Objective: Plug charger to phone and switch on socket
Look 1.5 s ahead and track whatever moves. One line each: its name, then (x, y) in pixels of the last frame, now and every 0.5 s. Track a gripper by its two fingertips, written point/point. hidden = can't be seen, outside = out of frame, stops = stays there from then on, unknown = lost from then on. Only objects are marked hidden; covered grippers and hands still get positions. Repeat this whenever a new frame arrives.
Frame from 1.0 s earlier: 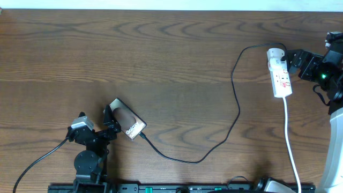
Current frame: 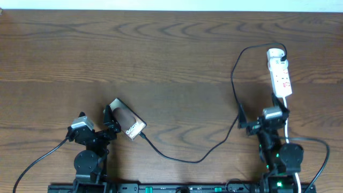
robot's right gripper: (240, 101)/(270, 94) (239, 113)/(269, 106) stops

